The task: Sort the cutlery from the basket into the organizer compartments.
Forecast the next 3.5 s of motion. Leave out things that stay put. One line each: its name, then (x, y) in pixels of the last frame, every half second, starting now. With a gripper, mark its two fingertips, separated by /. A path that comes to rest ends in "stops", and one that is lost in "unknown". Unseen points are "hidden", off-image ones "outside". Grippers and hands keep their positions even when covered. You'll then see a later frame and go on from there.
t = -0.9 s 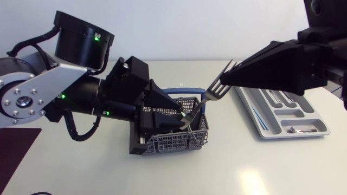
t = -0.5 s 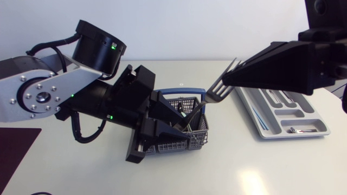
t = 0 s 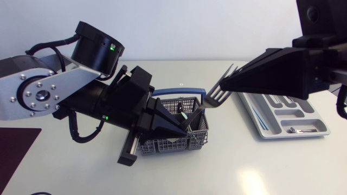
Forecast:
metal fork: (206, 102) (202, 96) (199, 68) (199, 69) (204, 71) (226, 76) (263, 76) (285, 76)
robot's left gripper: (185, 139)/(185, 141) (180, 134)/(180, 134) (183, 117)/(183, 117) (184, 120)/(184, 120) (178, 106)/(179, 113) (165, 87)/(167, 93) (160, 90)/(163, 96) (162, 96)/(166, 103)
robot's right gripper: (217, 87)/(217, 87) (232, 91)/(227, 78) (198, 120)/(205, 92) (175, 102)/(181, 90) (177, 99)/(178, 98) (206, 102)/(206, 102) (267, 83)/(267, 83) (283, 90)/(283, 90)

